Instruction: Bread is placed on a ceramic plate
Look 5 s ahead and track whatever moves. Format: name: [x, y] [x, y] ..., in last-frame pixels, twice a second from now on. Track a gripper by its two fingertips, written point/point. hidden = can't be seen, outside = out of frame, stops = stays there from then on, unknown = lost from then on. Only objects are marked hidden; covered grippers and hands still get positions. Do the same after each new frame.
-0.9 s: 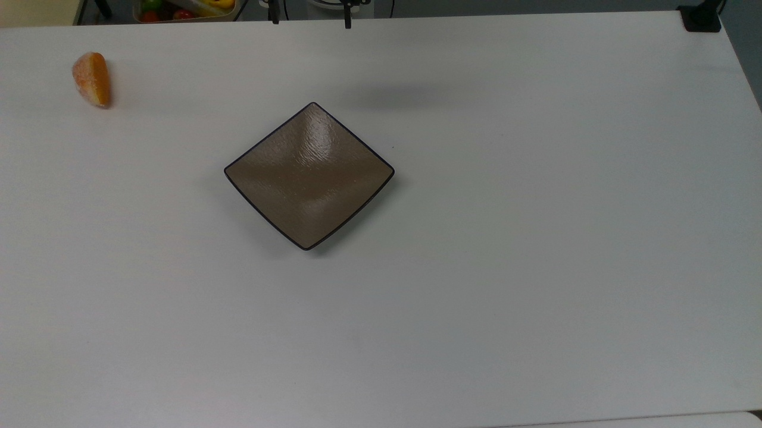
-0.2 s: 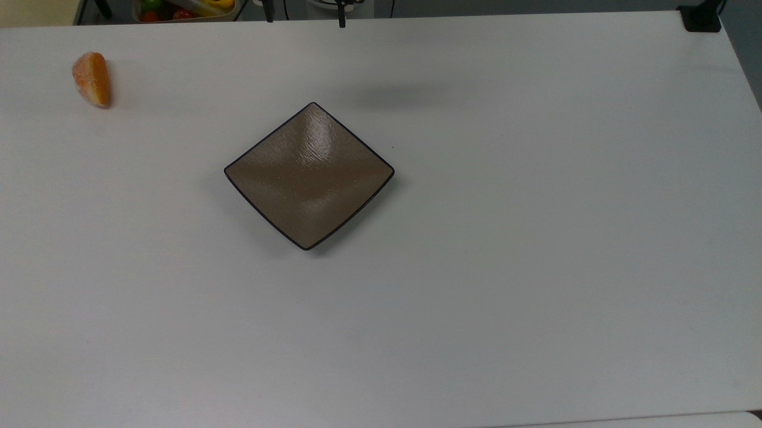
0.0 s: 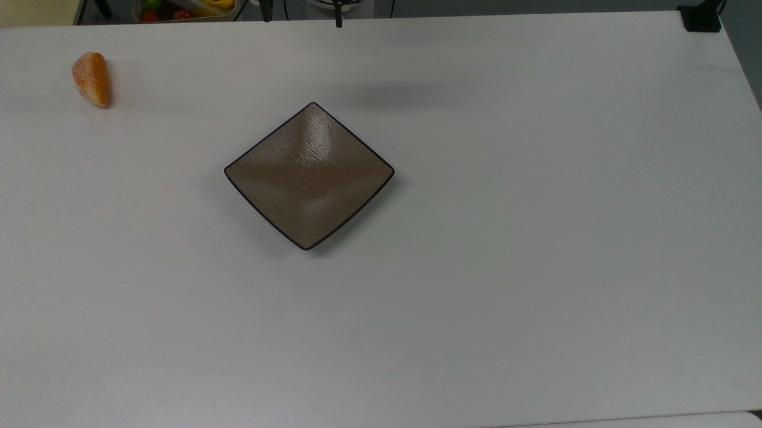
orange bread roll: [92, 80] [92, 80] [92, 80] [92, 80] [92, 80] [92, 80] [91, 79] [85, 75] [82, 63] [132, 83] [200, 114]
gripper: [270, 19]/[335, 23] [224, 18]/[288, 27] [107, 11]/[170, 25] [42, 16]/[102, 23] [53, 59]/[107, 60] [60, 73]/[112, 71] [76, 83]/[106, 82] [77, 80]/[95, 80] [73, 72]/[92, 72] [107, 91]/[128, 92] [200, 119]/[221, 121]

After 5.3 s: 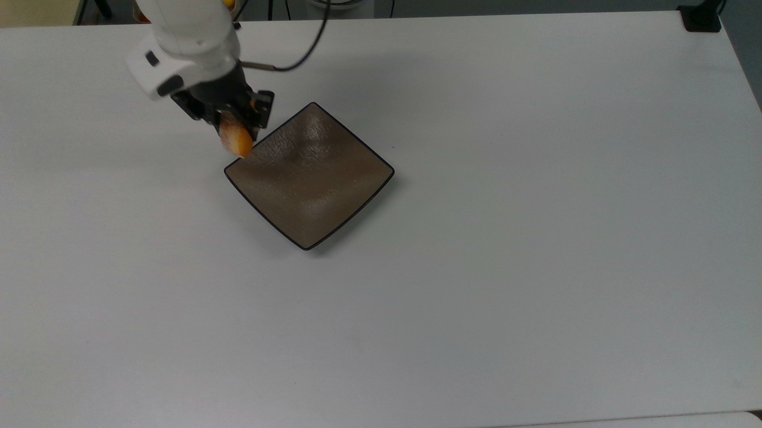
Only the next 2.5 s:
orange bread roll: [235, 130] [288, 176] [311, 182] stops
gripper: [224, 131]/[251, 134] [238, 151]/[291, 162] [234, 142]/[289, 156] [234, 62]/[293, 80] [267, 8]/[331, 20] [279, 24]/[342, 34]

